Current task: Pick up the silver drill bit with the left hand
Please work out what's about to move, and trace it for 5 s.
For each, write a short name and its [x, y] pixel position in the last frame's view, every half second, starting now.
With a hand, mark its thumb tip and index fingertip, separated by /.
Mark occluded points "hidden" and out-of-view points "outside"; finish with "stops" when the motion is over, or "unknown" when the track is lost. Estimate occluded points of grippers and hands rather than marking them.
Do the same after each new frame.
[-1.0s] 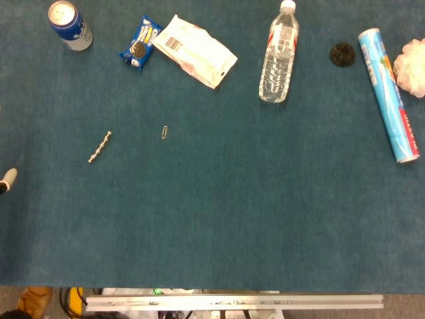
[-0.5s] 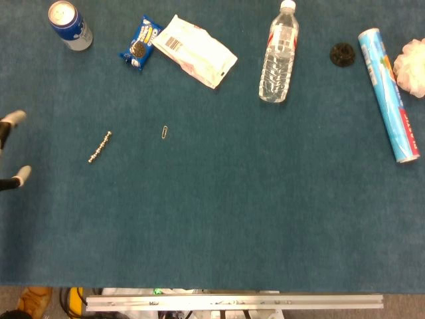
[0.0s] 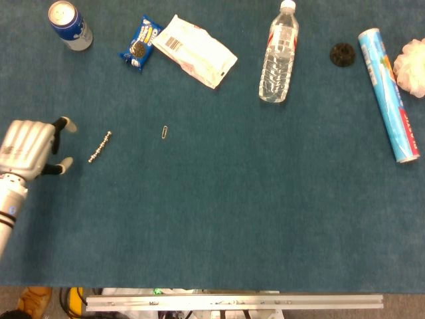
left robot hand: [70, 159]/[75, 130] [93, 159]/[99, 128] [98, 160]/[104, 128] [94, 157]/[99, 126] [86, 149]/[89, 119] [86, 151]/[86, 132] [84, 144]/[83, 138] [85, 145]/[86, 136] stops

